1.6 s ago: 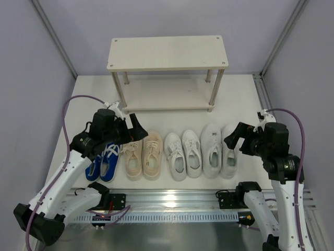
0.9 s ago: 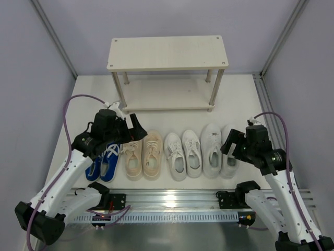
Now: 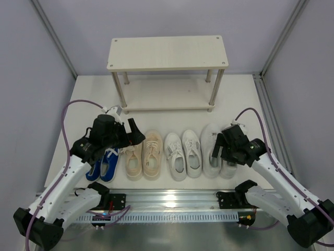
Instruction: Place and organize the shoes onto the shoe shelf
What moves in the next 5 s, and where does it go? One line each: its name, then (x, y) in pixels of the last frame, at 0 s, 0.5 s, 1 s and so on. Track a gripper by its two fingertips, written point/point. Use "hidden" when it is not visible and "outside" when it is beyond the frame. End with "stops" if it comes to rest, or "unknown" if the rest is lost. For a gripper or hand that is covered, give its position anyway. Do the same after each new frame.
large white sneaker: (211, 151) (211, 151) (214, 150) (225, 135) (228, 92) (208, 56) (194, 42) (189, 40) (188, 47) stops
large white sneaker: (230, 152) (229, 152) (232, 150) (245, 136) (251, 92) (233, 51) (218, 38) (213, 35) (211, 42) stops
robot's left gripper: (128, 141)/(144, 137) (127, 141)/(143, 138) (125, 142)/(142, 138) (124, 142)/(141, 138) (123, 140)/(140, 137) (119, 141)/(136, 137) (113, 142)/(131, 139) (111, 143)/(129, 140) (110, 144)/(128, 141) (109, 145)/(127, 141) (132, 107)/(148, 105)
robot's right gripper: (214, 155)/(232, 160) (218, 160)/(224, 161) (221, 160)/(224, 160) (234, 148)/(237, 148) (244, 105)/(248, 106) (217, 65)/(221, 65) (203, 50)/(206, 49) (201, 49)/(205, 49) (197, 39)/(207, 39) (197, 27)/(211, 28) (232, 61)/(248, 63)

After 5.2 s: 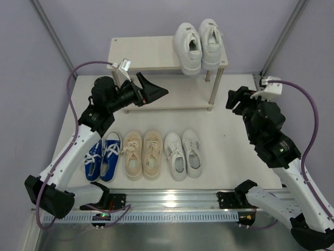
robot's left gripper: (158, 94)/(168, 91) (178, 78)/(178, 78) (197, 78)/(197, 78) (196, 77)/(196, 77) (196, 76)/(196, 76) (192, 73)/(192, 73) (183, 92)/(189, 86) (144, 111)/(160, 108) (119, 138)/(138, 135) (112, 141)/(131, 138) (123, 149)/(141, 148)
robot's right gripper: (231, 90)/(245, 93) (233, 117)/(235, 117) (232, 119)/(233, 120) (231, 121)/(232, 121) (231, 121)/(232, 121) (231, 121)/(232, 121) (231, 121)/(232, 121) (211, 129)/(225, 129) (182, 156)/(197, 152) (178, 161)/(192, 157) (182, 150)/(198, 147)

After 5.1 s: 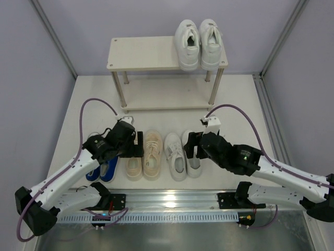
beige sneaker: (133, 155) (133, 155) (133, 155) (133, 155) (134, 155) (132, 149) (122, 130) (120, 82) (123, 46) (118, 42) (116, 41)
beige sneaker: (152, 155) (152, 155) (152, 155) (152, 155) (152, 155) (151, 153) (144, 131) (145, 84) (151, 50) (144, 44) (141, 42)
robot's left gripper: (125, 152)/(143, 152) (109, 144)/(130, 143) (131, 149)/(150, 150) (133, 160)/(150, 161) (141, 162)/(147, 162) (140, 155)/(141, 156) (131, 132)/(132, 132) (128, 81)/(129, 81) (135, 45)/(136, 45) (129, 41)/(129, 41) (128, 39)/(128, 39)
robot's right gripper: (185, 147)/(201, 144) (191, 147)/(208, 144) (193, 150)/(209, 147) (193, 151)/(210, 148) (193, 152)/(209, 148) (194, 151)/(211, 147) (199, 150)/(216, 147) (206, 149)/(223, 147) stops

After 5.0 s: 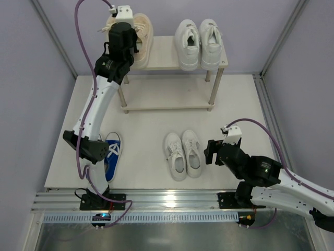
beige sneaker: (116, 41) (117, 45) (118, 48) stops
beige sneaker: (141, 41) (141, 45) (141, 47) stops
small white sneaker: (175, 156) (175, 156) (175, 156) (175, 156) (175, 156) (175, 156) (176, 156) (179, 146) (183, 117) (181, 102) (179, 96)
small white sneaker: (192, 153) (192, 153) (192, 153) (192, 153) (192, 153) (192, 153) (192, 153) (196, 142) (201, 115) (198, 101) (196, 95)
robot's left gripper: (127, 39)/(128, 39) (128, 44)/(128, 44) (116, 36)/(133, 32) (109, 51)/(133, 46) (119, 126)/(138, 123) (111, 139)/(130, 135) (110, 141)/(129, 137) (107, 142)/(127, 138) (104, 144)/(123, 140) (102, 145)/(121, 141) (101, 147)/(120, 143)
robot's right gripper: (205, 151)/(222, 149) (204, 151)/(221, 149) (204, 152)/(221, 149) (204, 150)/(221, 148) (189, 156)/(205, 151) (178, 162)/(189, 158) (184, 160)/(184, 160) (187, 148)/(188, 148) (194, 122)/(195, 122) (190, 107)/(191, 106) (187, 101)/(188, 100)

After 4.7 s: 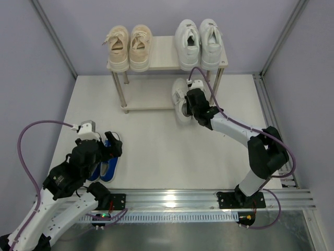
small white sneaker: (182, 101) (178, 93) (178, 90) (181, 92) (184, 94) stops
small white sneaker: (199, 100) (195, 92) (195, 89) (198, 91) (200, 93) stops
robot's left gripper: (102, 146)/(121, 142) (100, 148)/(120, 143) (100, 147)/(119, 143) (100, 147)/(119, 143) (100, 147)/(119, 143) (100, 147)/(119, 143) (99, 147)/(119, 142) (97, 139)/(119, 135) (87, 137)/(108, 135) (87, 148)/(107, 146) (92, 150)/(111, 149)
robot's right gripper: (190, 106)/(191, 106) (186, 95)/(187, 95) (188, 93)/(189, 93) (193, 97)/(194, 97) (193, 97)/(194, 97) (187, 93)/(199, 92) (188, 93)/(201, 93) (178, 115)/(192, 110) (185, 137)/(199, 133) (188, 142)/(200, 137) (189, 144)/(202, 139)

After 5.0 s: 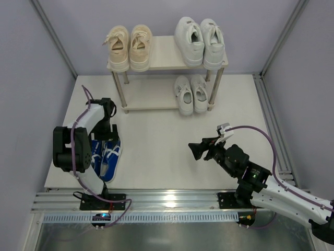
blue sneaker: (93, 156) (94, 156) (99, 154) (123, 147) (144, 142) (145, 141) stops
blue sneaker: (111, 157) (111, 157) (115, 155) (138, 149) (159, 146) (161, 146) stops
robot's left gripper: (92, 150)/(111, 149) (99, 152)/(102, 152) (106, 150)/(107, 150) (127, 147)/(128, 147) (154, 137)/(155, 137) (146, 137)/(162, 140) (141, 133)/(157, 137) (144, 139)/(158, 142) (148, 134)/(163, 137) (149, 136)/(163, 139) (148, 140)/(160, 143)
robot's right gripper: (189, 144)/(202, 139) (189, 144)/(202, 140) (189, 144)/(202, 140) (193, 141)/(206, 137) (200, 137)/(215, 135) (204, 138)/(218, 137) stops

